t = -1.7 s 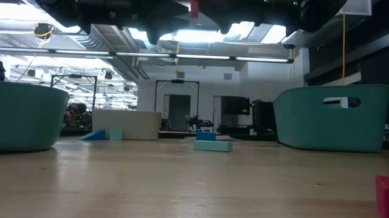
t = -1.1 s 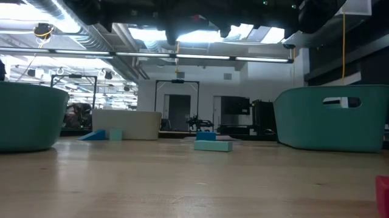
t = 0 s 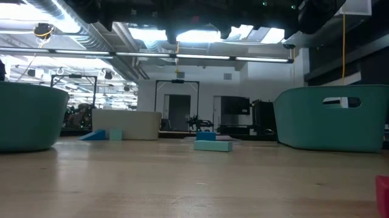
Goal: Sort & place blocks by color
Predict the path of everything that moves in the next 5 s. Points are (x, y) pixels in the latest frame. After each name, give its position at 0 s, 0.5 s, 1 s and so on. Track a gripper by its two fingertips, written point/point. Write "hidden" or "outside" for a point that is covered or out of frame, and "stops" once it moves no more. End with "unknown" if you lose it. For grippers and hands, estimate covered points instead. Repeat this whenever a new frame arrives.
red block: (195, 10) (189, 8) (183, 7) (170, 6) (144, 7) (139, 27) (138, 52) (131, 88) hidden hidden hidden
robot's left gripper: (209, 20)/(209, 13) (209, 20)/(209, 13) (203, 27)/(204, 20) (174, 28)/(174, 23) (154, 15)/(152, 8) (154, 16)/(154, 9) (146, 55)/(150, 53) (127, 99)/(132, 98) (122, 122)/(127, 122) (119, 126)/(124, 126) (118, 126)/(125, 126)
robot's right gripper: outside/(192, 5) outside/(192, 7) outside/(198, 14) outside/(236, 12) outside/(254, 7) outside/(254, 7) outside/(254, 7) outside/(253, 12) stops

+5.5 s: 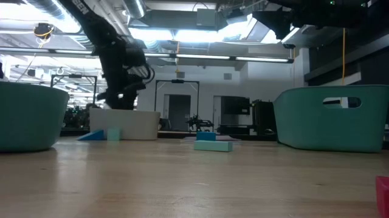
robot's left gripper: (125, 118)/(132, 117) (157, 59)/(162, 53) (154, 15)/(151, 4) (147, 13)/(142, 2) stops
robot's right gripper: outside/(252, 14) outside/(252, 14) outside/(252, 13) outside/(252, 13) (258, 0)/(251, 20) outside/(233, 23) outside outside outside outside outside

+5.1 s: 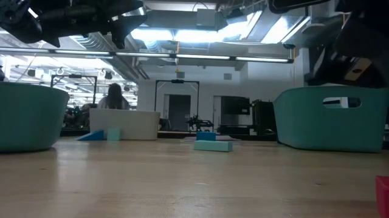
long red block: (384, 197) (384, 197) (384, 197) (384, 197) (383, 197) (381, 196) (361, 173) (314, 122) (265, 70) (229, 44) (211, 31)
robot's left gripper: (148, 16)/(144, 4) (148, 16)/(144, 4) (148, 16)/(143, 4) (148, 16)/(143, 3) (148, 16)/(143, 3) (148, 16)/(143, 3) (148, 16)/(143, 3) (148, 17)/(143, 4) (148, 17)/(144, 5) (149, 22)/(145, 10) (162, 36)/(160, 27)
robot's right gripper: outside outside outside outside outside outside outside/(362, 186) (275, 123)/(264, 122) (248, 52)/(243, 63) (221, 29)/(219, 36) (210, 20)/(208, 27)

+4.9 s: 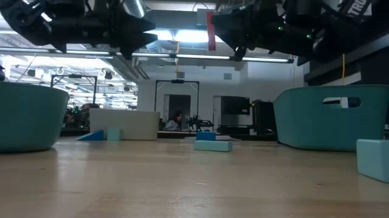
long red block: (211, 31) (204, 31) (195, 30) (195, 27) (195, 28) (195, 28) (195, 28) (195, 28) (196, 29) (191, 33) (184, 37)
robot's left gripper: (159, 36)/(157, 27) (164, 37)/(162, 29) (185, 49)/(185, 37) (199, 40)/(198, 26) (202, 33)/(201, 18) (202, 42)/(201, 29) (202, 40)/(202, 27) (202, 38)/(202, 31) (202, 37)/(202, 32) (202, 38)/(202, 33) (190, 43)/(190, 38)
robot's right gripper: (210, 19)/(208, 25) (210, 22)/(208, 28) (192, 18)/(191, 24) (191, 18)/(190, 24) (192, 16)/(191, 22) (191, 16)/(190, 22) (192, 16)/(191, 22) (192, 17)/(191, 22) (192, 15)/(190, 23) (193, 12)/(190, 28) (212, 7)/(206, 26)

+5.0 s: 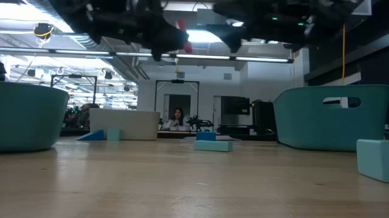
long red block: (184, 37) (138, 21) (134, 16) (135, 54) (126, 93) hidden hidden hidden hidden hidden hidden
robot's left gripper: (190, 43)/(190, 38) (145, 27)/(144, 22) (143, 23)/(141, 18) (142, 58)/(145, 56) (122, 100)/(125, 99) (123, 123)/(127, 122) (121, 127)/(126, 126) (120, 127)/(126, 126) (120, 122)/(128, 121) (152, 56)/(157, 50) (147, 11)/(144, 1)
robot's right gripper: (212, 7)/(206, 26) (266, 0)/(253, 21) outside/(253, 20) (265, 1)/(252, 21) (264, 5)/(252, 25) (263, 13)/(251, 32) stops

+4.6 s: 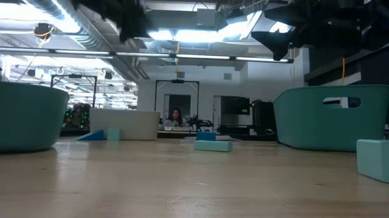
long mint block: (213, 146) (213, 146) (213, 146) (213, 146) (213, 146) (213, 146) (213, 146) (213, 146) (233, 146) (241, 74) (246, 17)
teal basket with handle slots: (332, 118) (332, 118) (332, 118) (332, 118) (332, 118) (332, 118) (332, 118) (332, 118) (332, 118) (336, 119) (340, 119)
robot's left gripper: (155, 37)/(158, 30) (143, 14)/(139, 4) (134, 17)/(128, 7) (135, 17)/(128, 8) stops
robot's right gripper: (263, 14)/(251, 34) (263, 13)/(251, 33) (263, 13)/(251, 33) (259, 25)/(250, 44) (243, 63)/(240, 78) (221, 129)/(229, 130) (216, 158)/(226, 155) (221, 159)/(226, 157) (242, 150)/(243, 148) (275, 87)/(273, 93) (248, 18)/(246, 27)

